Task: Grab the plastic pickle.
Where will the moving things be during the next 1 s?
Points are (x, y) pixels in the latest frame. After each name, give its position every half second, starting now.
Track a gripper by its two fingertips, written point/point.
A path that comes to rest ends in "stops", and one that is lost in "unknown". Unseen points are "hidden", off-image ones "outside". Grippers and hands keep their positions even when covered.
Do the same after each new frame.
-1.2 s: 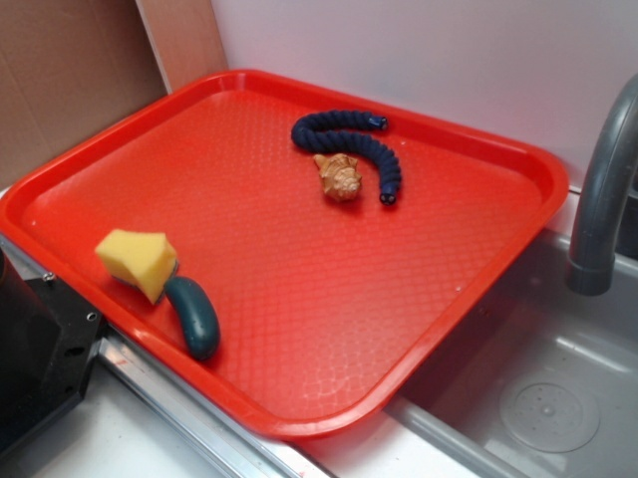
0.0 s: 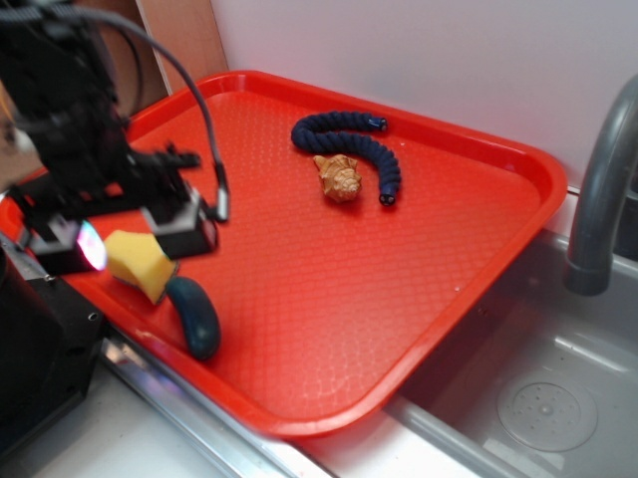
dark green plastic pickle: (195, 317) (212, 315) (215, 318)
black robot gripper: (80, 259)/(181, 243) (137, 290)/(231, 285) (172, 310)/(253, 316)

